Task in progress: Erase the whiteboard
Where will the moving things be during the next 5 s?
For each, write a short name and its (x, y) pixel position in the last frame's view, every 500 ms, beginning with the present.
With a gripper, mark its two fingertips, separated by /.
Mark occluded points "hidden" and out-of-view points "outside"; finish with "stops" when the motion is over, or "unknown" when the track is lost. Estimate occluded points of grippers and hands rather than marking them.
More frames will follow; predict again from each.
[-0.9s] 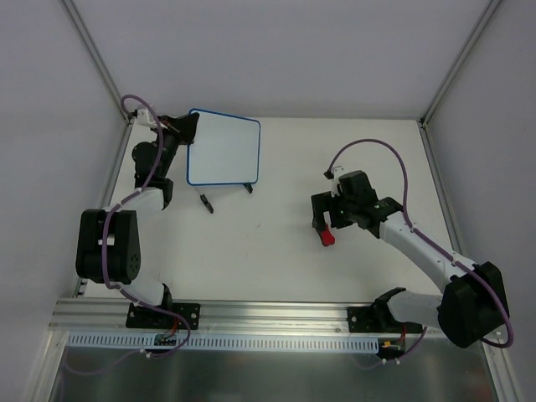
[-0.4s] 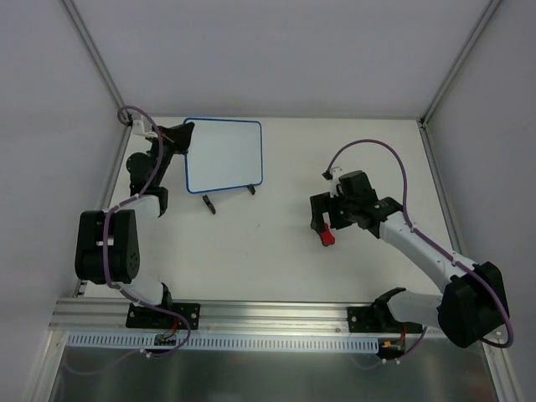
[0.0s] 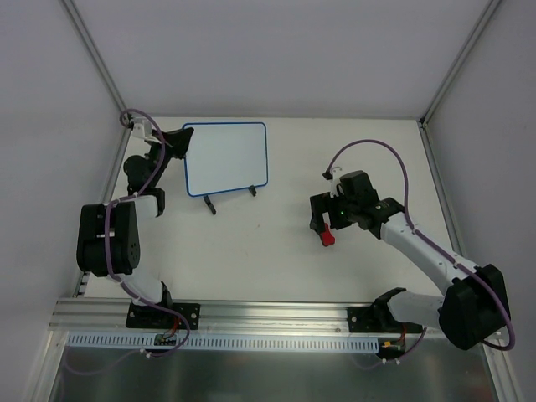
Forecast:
blue-framed whiteboard: (226, 157) (233, 158) (240, 158) (240, 158) (240, 159) (240, 160) (240, 160) (240, 160) (240, 160) (241, 160) (235, 161)
robot's left gripper: (190, 128)/(191, 128) (193, 137)/(195, 138) (195, 149)/(198, 150) (192, 149)/(196, 151) (180, 151)/(181, 152) (167, 144)/(189, 151) (174, 153)/(189, 154) (186, 152)/(194, 152) (191, 151)/(195, 151) (195, 150)/(195, 150) (187, 150)/(188, 150)
robot's right gripper: (311, 225)/(336, 217) (312, 227)/(336, 219) (310, 228)/(334, 219) (309, 228)/(333, 220) (307, 230)/(330, 220) (305, 229)/(327, 218) (298, 226)/(318, 215) stops

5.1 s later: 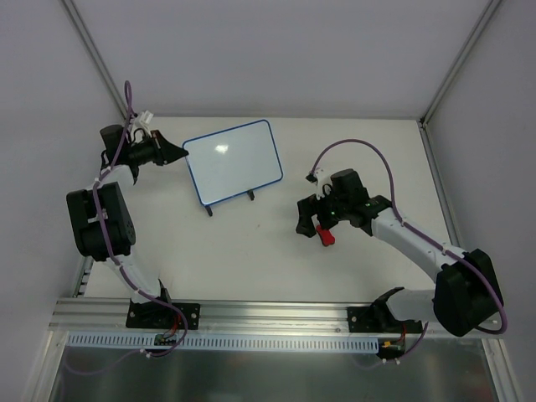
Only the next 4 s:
blue-framed whiteboard: (234, 162) (228, 162) (228, 163) (223, 166) (217, 169) stops
robot's left gripper: (186, 150)/(186, 150) (180, 149)/(180, 149) (179, 158)/(180, 159) (173, 161)/(174, 162) (167, 167)/(168, 167) (160, 169)/(167, 170) (138, 165)/(162, 163) (113, 145)/(148, 143) (86, 149)/(135, 151)
robot's right gripper: (297, 230)/(317, 218) (297, 230)/(316, 218) (297, 230)/(317, 218) (297, 230)/(317, 218) (297, 230)/(317, 218) (297, 230)/(317, 218) (310, 212)/(335, 201) (393, 141)/(437, 140) (433, 136)/(486, 137)

